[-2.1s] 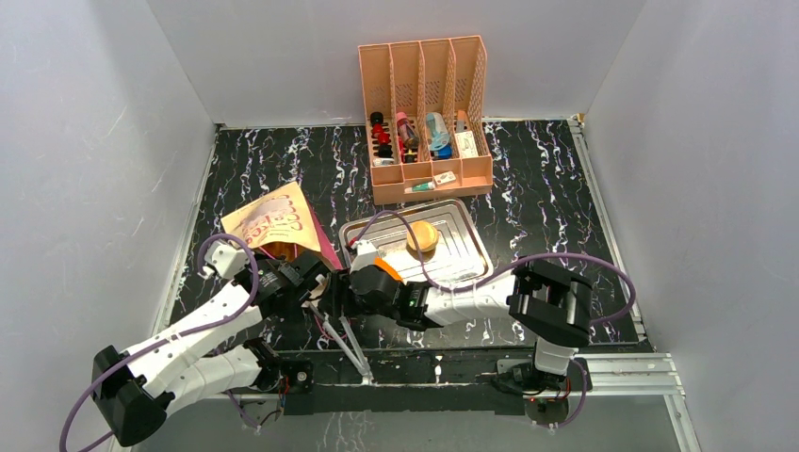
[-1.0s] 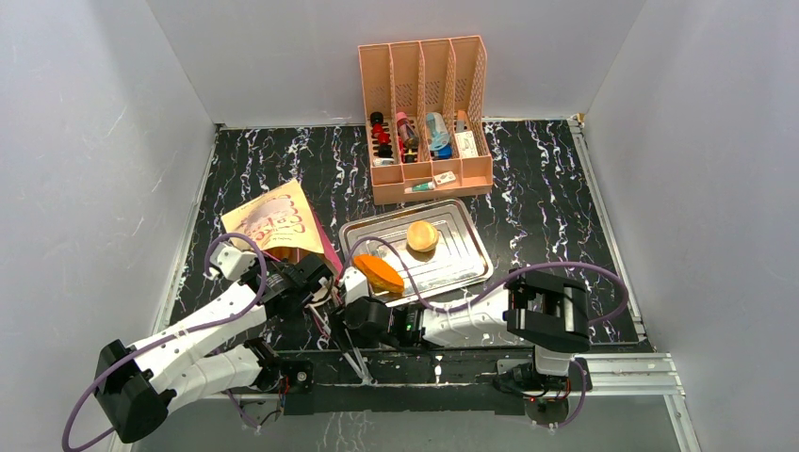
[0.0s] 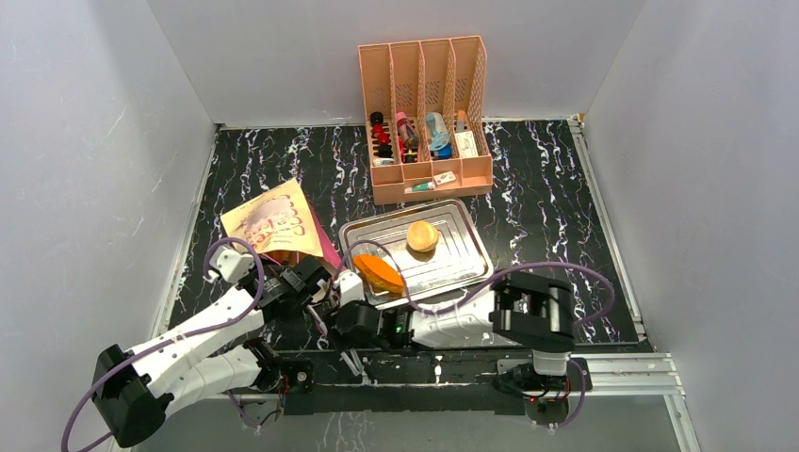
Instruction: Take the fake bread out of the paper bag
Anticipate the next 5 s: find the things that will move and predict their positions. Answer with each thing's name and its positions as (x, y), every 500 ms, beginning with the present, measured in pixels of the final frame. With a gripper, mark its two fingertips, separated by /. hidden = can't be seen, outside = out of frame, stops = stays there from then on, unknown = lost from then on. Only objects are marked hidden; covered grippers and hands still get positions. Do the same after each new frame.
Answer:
metal tongs: (340, 333) (340, 333) (341, 330) (342, 328) (342, 328) (342, 328) (340, 327) (341, 323) stops
robot's right gripper: (328, 335)/(344, 324) (330, 326)/(341, 320) (328, 340)/(345, 327) (329, 342)/(347, 327) (326, 339)/(347, 322) (331, 339)/(349, 324) (334, 331)/(344, 323) (344, 332)/(354, 324) (347, 324)/(356, 316) (345, 325)/(353, 317) (336, 316)/(344, 320)

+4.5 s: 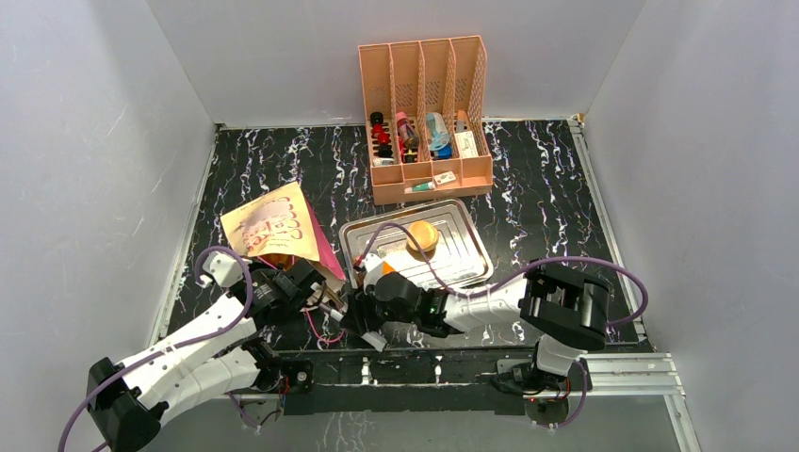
metal tongs: (342, 317) (342, 320) (326, 302) (319, 296) (322, 300) (325, 297) (326, 292) (335, 291) (363, 306) (395, 309) (404, 307)
yellow fake croissant: hidden hidden hidden hidden hidden hidden hidden hidden (316, 262) (343, 270) (359, 264)
robot's right gripper: (340, 323)/(349, 315) (345, 326)/(354, 322) (330, 305)/(336, 312) (323, 302)/(328, 307) (326, 309)/(334, 315) (328, 300)/(337, 306) (328, 298)/(328, 298) (343, 296)/(345, 298) (377, 315)/(380, 314) (416, 310)/(420, 309) (426, 295)/(430, 294)

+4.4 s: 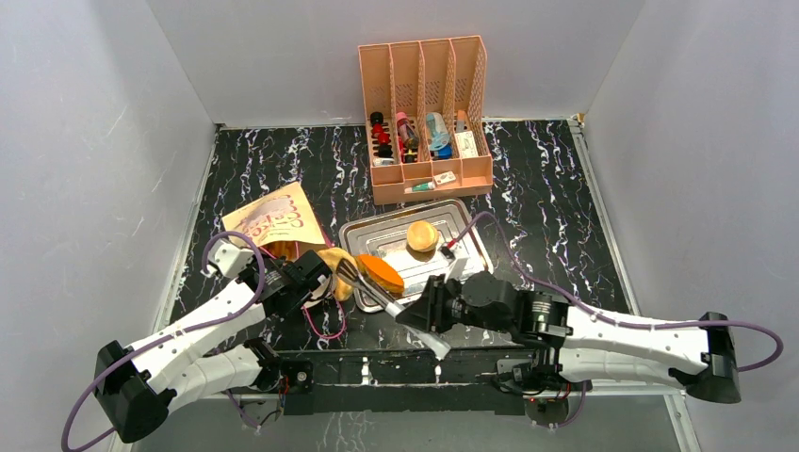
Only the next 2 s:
metal tongs: (393, 310) (402, 308) (411, 306) (420, 304) (422, 303)
yellow fake croissant: (340, 271) (356, 266) (372, 260) (388, 255) (392, 253)
orange oval fake bread: (381, 273) (375, 273) (369, 272) (364, 271) (362, 271)
robot's right gripper: (398, 317)/(401, 316) (424, 304)/(428, 303) (427, 288)/(432, 287) (424, 284)/(440, 282) (422, 297)/(446, 292)

